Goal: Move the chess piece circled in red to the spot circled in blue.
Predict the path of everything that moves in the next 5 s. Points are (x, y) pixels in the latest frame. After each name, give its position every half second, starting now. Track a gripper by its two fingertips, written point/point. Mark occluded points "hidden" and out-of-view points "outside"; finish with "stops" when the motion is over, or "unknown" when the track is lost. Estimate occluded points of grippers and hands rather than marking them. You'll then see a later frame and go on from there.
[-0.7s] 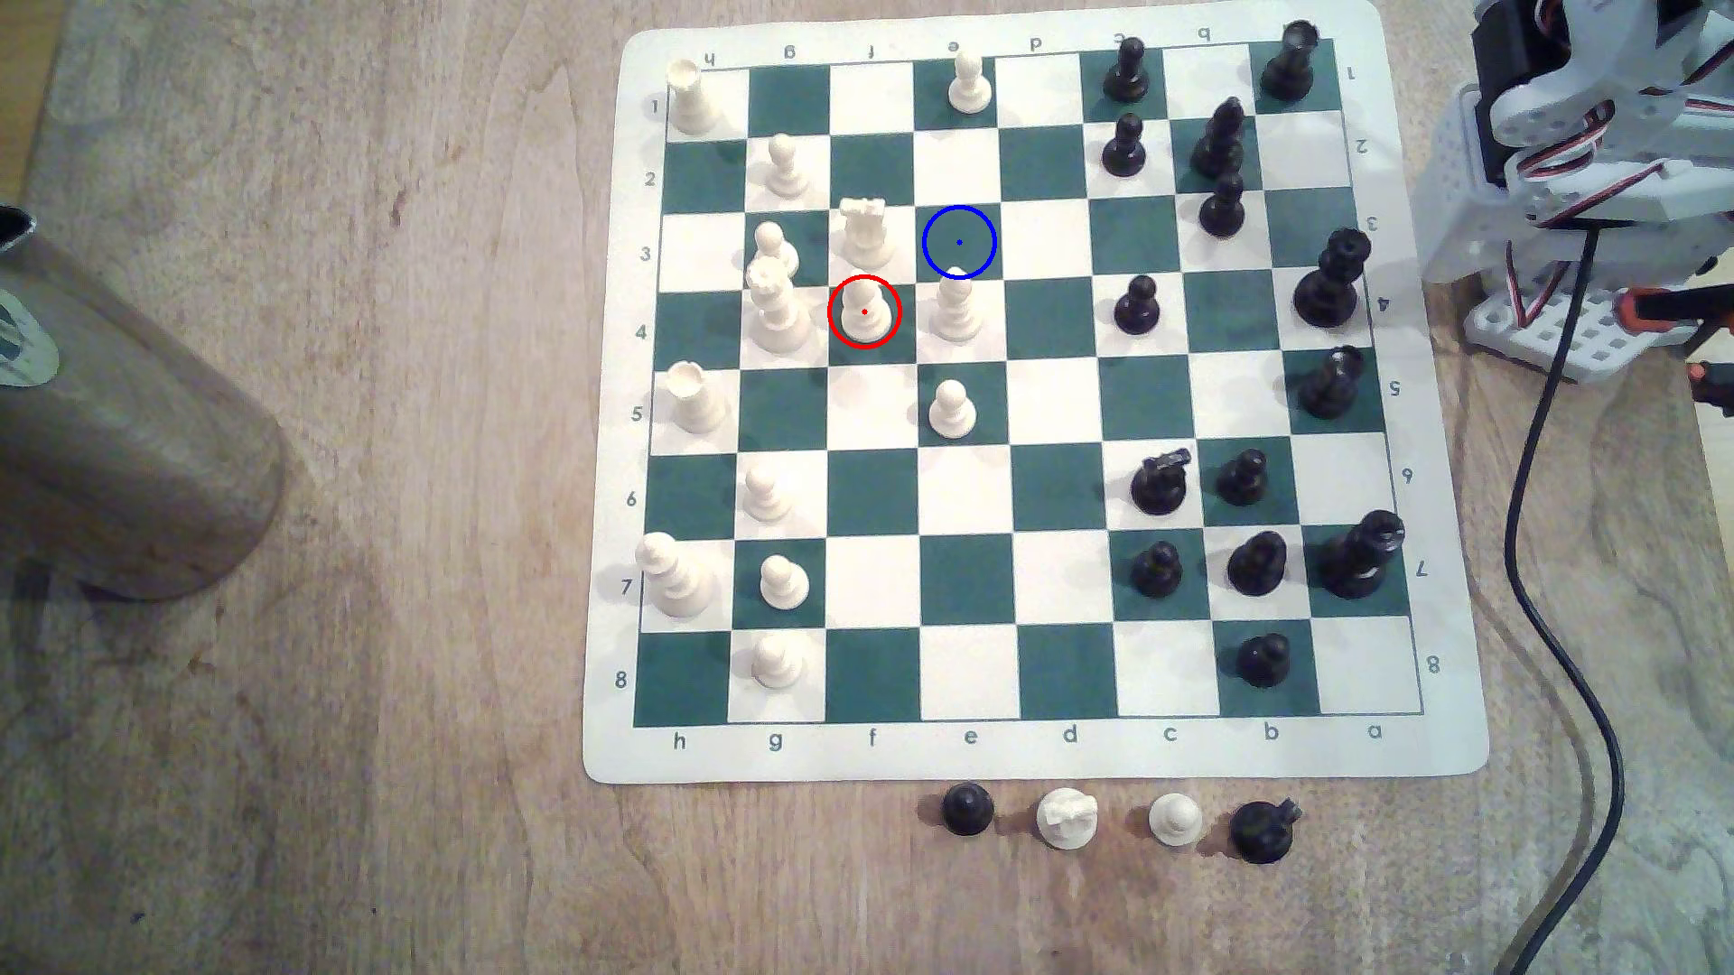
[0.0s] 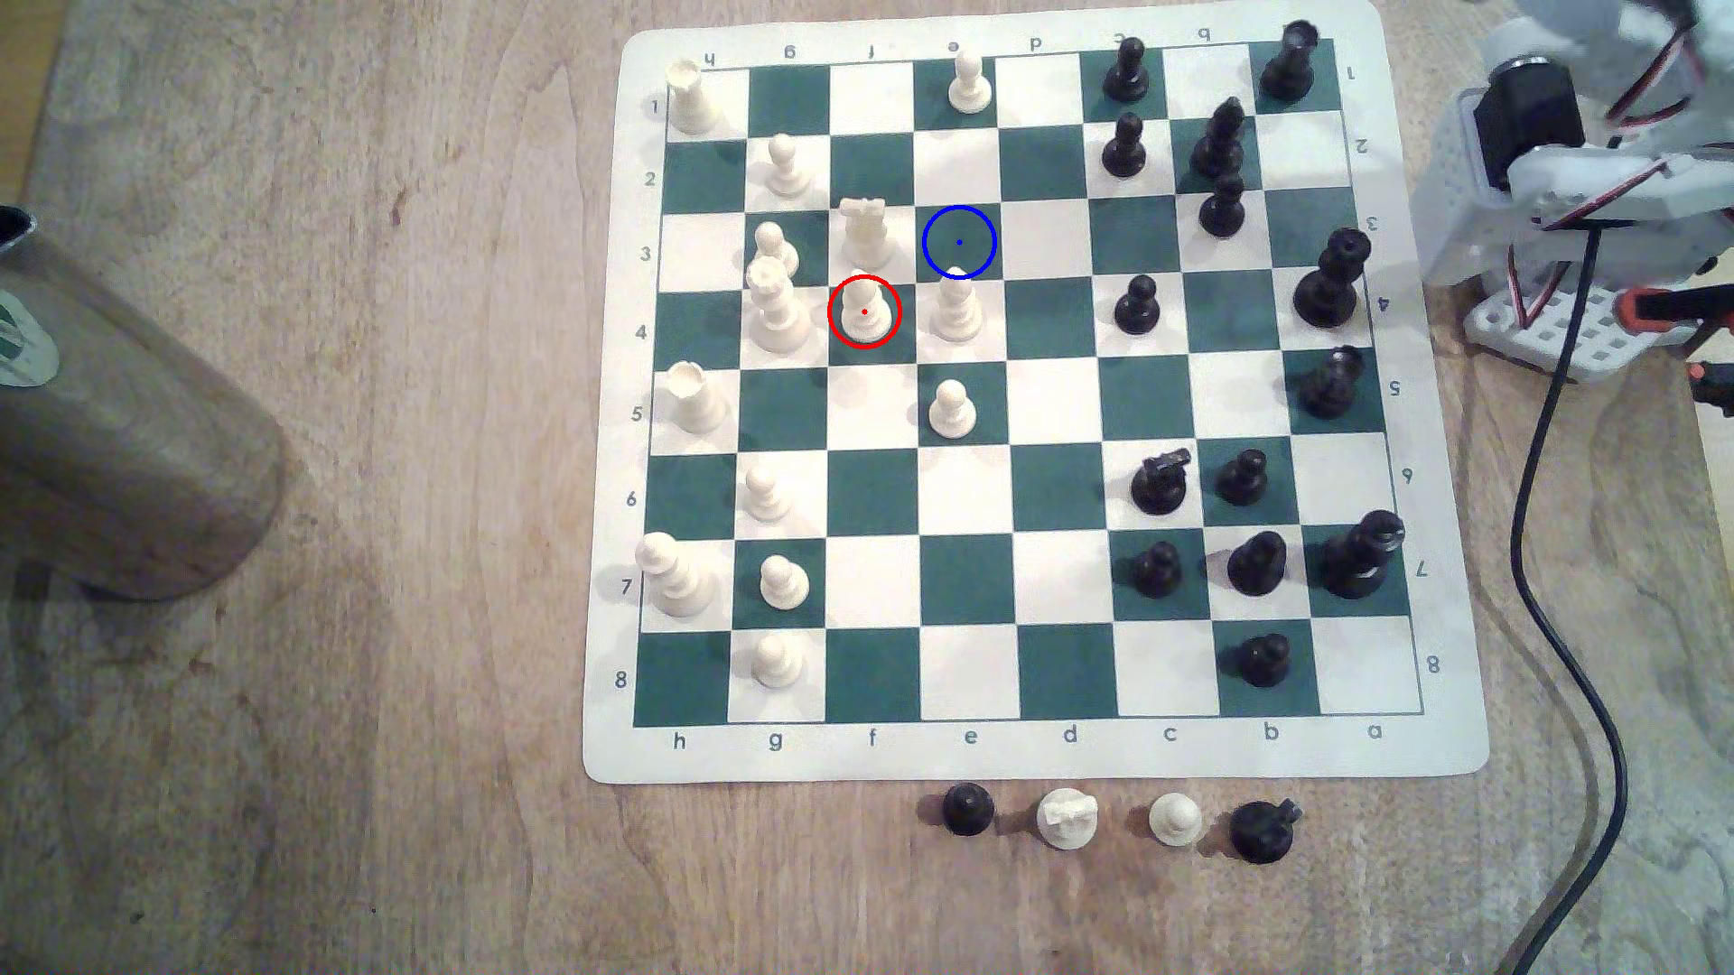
white pawn: (864, 309) (864, 309) (864, 309) (864, 309) (864, 309) (864, 309) (864, 309) (864, 309) (867, 309) (867, 268) (904, 207)
gripper: outside outside (951, 151)/(953, 171) (900, 284)/(900, 303) (846, 285)/(843, 318) (842, 278)/(838, 310) (854, 289)/(851, 318) (845, 295)/(842, 322) (850, 295)/(847, 316) (815, 274)/(813, 294) (897, 187)/(895, 207)

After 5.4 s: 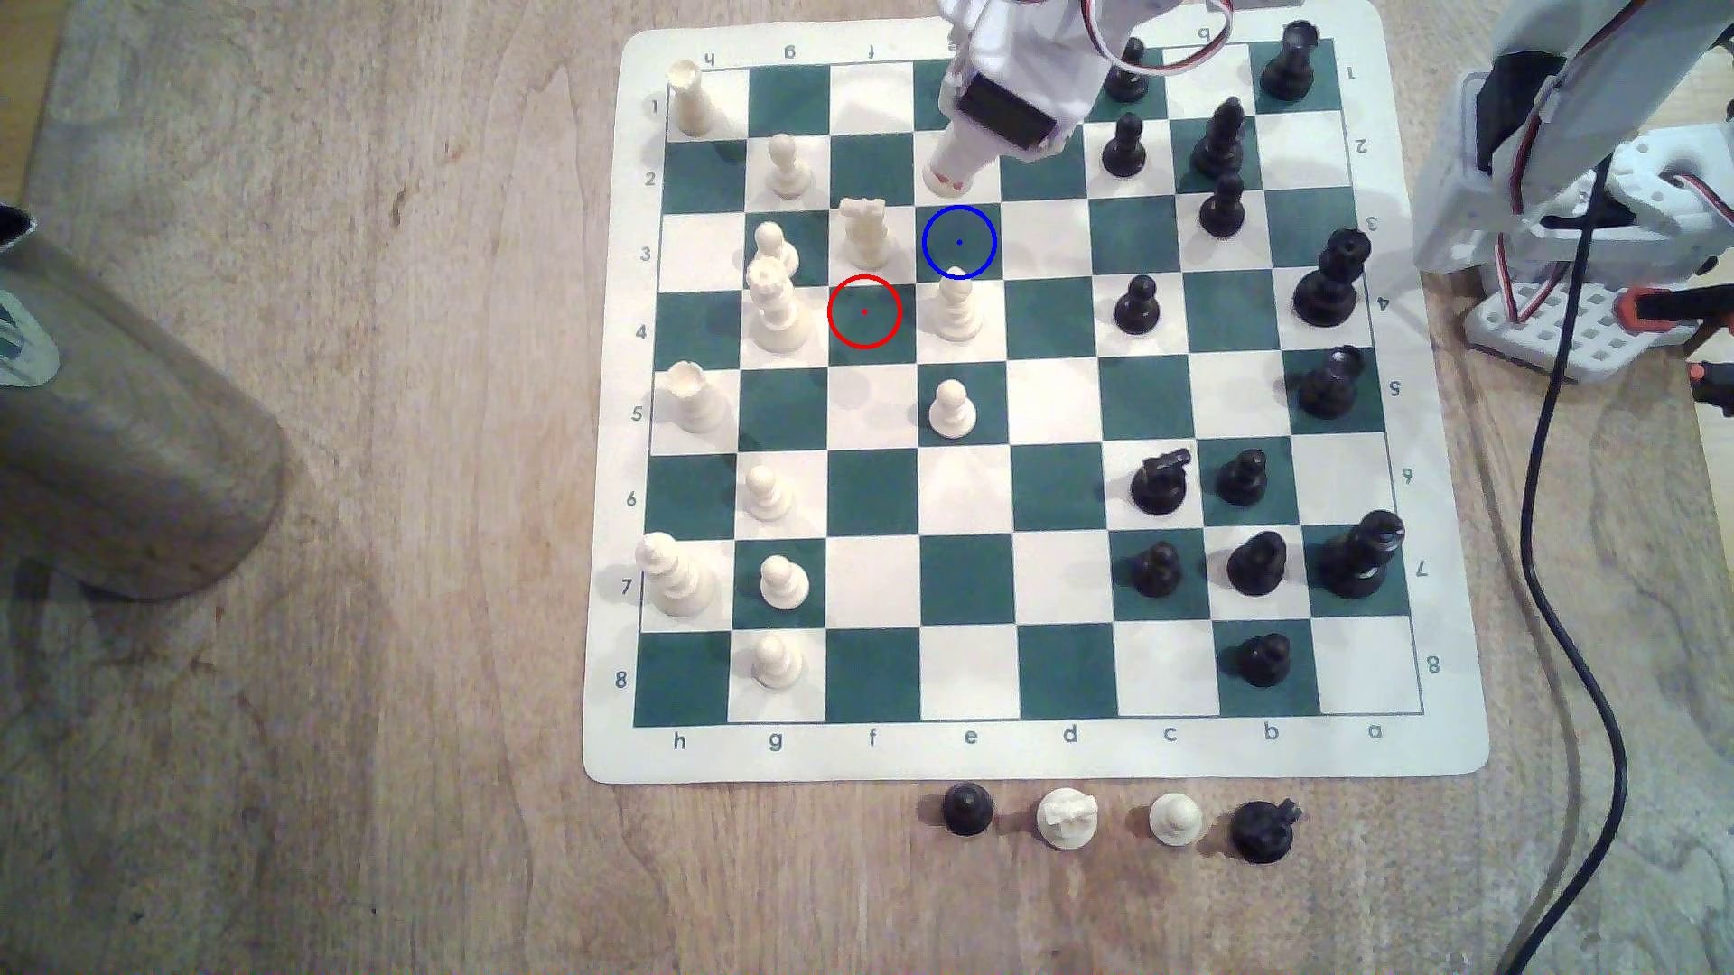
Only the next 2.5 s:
white pawn: (948, 165) (965, 205) (960, 218) (962, 232) stops
gripper: (930, 137)/(926, 156) (942, 179)/(938, 197) (938, 190)/(934, 209) (940, 204)/(936, 222) (939, 207)/(931, 244) (970, 175)/(960, 219)

